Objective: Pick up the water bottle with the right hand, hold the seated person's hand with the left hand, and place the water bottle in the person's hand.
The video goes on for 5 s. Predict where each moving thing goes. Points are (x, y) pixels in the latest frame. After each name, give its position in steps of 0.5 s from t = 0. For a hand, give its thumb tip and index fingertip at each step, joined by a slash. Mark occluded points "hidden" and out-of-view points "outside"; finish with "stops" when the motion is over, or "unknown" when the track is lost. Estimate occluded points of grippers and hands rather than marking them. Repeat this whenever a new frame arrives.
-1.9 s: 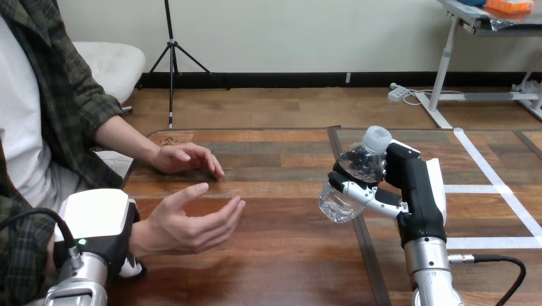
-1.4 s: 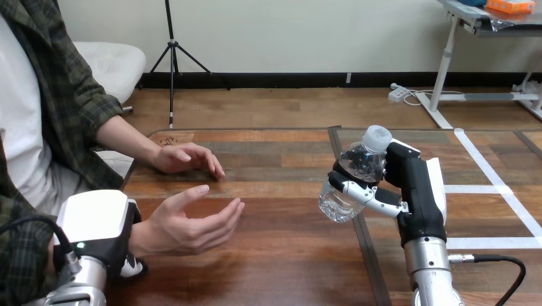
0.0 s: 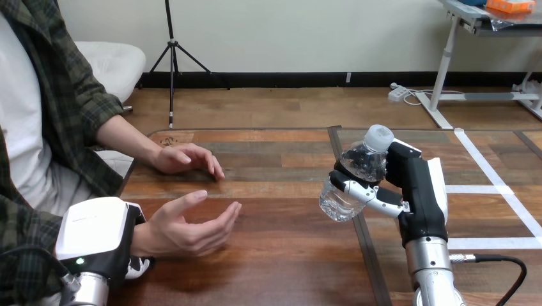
clear plastic water bottle: (356, 174) (356, 174) (356, 174) (355, 174) (351, 170) (345, 159) (334, 147) (324, 138) (314, 132) (306, 131) (301, 136)
left robot hand: (152, 262)/(140, 232) (159, 262)/(147, 232) (167, 261)/(154, 232) (175, 261)/(161, 232) (185, 263)/(169, 230) (195, 263)/(177, 228) (206, 258)/(187, 222) (219, 255)/(199, 219) (229, 256)/(210, 220) (235, 259)/(217, 222) (238, 261)/(220, 224)
right robot hand: (331, 174)/(352, 155) (331, 174)/(352, 155) (331, 174)/(352, 155) (330, 174)/(351, 154) (327, 171)/(348, 150) (320, 163)/(341, 138) (309, 153)/(331, 126) (298, 146)/(320, 118) (288, 141)/(310, 112) (279, 142)/(302, 110) (275, 149)/(296, 114)
human hand (nearer to camera) on the right: (207, 194)/(237, 202) (211, 194)/(243, 202) (216, 195)/(249, 203) (221, 194)/(255, 202) (227, 192)/(261, 200) (233, 190)/(269, 199) (243, 183)/(280, 195) (255, 177)/(297, 193) (267, 179)/(312, 196) (273, 184)/(320, 200) (274, 187)/(323, 202)

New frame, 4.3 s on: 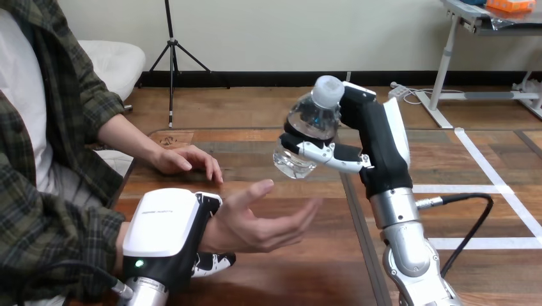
clear plastic water bottle: (308, 128) (303, 134) (298, 139) (303, 148) (308, 155) (311, 159) (314, 163) (314, 171) (309, 188) (302, 199) (295, 206)
left robot hand: (234, 259)/(216, 221) (236, 260)/(219, 223) (239, 262)/(221, 225) (241, 262)/(223, 225) (242, 263)/(224, 225) (242, 264)/(224, 226) (242, 265)/(224, 227) (242, 266)/(224, 228) stops
right robot hand: (281, 139)/(304, 109) (277, 146)/(299, 113) (272, 153)/(293, 116) (275, 161)/(298, 123) (280, 168)/(304, 129) (285, 172)/(307, 132) (289, 177)/(310, 136) (289, 187)/(310, 145) (284, 207)/(304, 161) (277, 220)/(295, 172) (270, 230)/(287, 179)
human hand (nearer to camera) on the right: (273, 183)/(318, 199) (274, 186)/(322, 201) (275, 189)/(325, 203) (275, 189)/(326, 203) (274, 189)/(327, 203) (274, 189)/(327, 205) (273, 190)/(326, 206) (273, 190)/(327, 213) (274, 189)/(329, 229) (274, 188)/(325, 240) (272, 187)/(316, 247)

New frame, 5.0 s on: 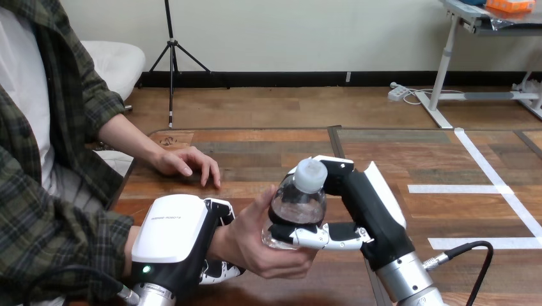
clear plastic water bottle: (296, 205) (292, 210) (289, 212) (288, 213) (286, 213) (283, 208) (280, 196) (282, 190) (286, 190) (295, 196) (302, 205)
left robot hand: (245, 267)/(228, 228) (246, 269)/(230, 229) (247, 271)/(231, 229) (247, 271)/(232, 229) (247, 271)/(233, 229) (247, 270)/(231, 228) (250, 272)/(236, 221) (252, 278)/(246, 212) (261, 281)/(255, 201) (280, 290)/(271, 179) (310, 297)/(288, 171)
right robot hand: (270, 230)/(287, 178) (265, 236)/(281, 182) (261, 239)/(277, 184) (259, 241)/(274, 185) (257, 241)/(271, 185) (257, 238)/(264, 181) (255, 235)/(260, 158) (255, 233)/(264, 132) (260, 232)/(278, 120) (265, 229)/(283, 119) (271, 221)/(290, 115)
human hand (nearer to camera) on the right: (273, 187)/(317, 247) (269, 189)/(309, 251) (266, 192)/(306, 254) (265, 193)/(305, 255) (262, 193)/(303, 256) (259, 189)/(300, 253) (257, 181)/(301, 247) (259, 177)/(303, 242) (263, 178)/(306, 241) (273, 185)/(311, 239) (280, 194)/(316, 242)

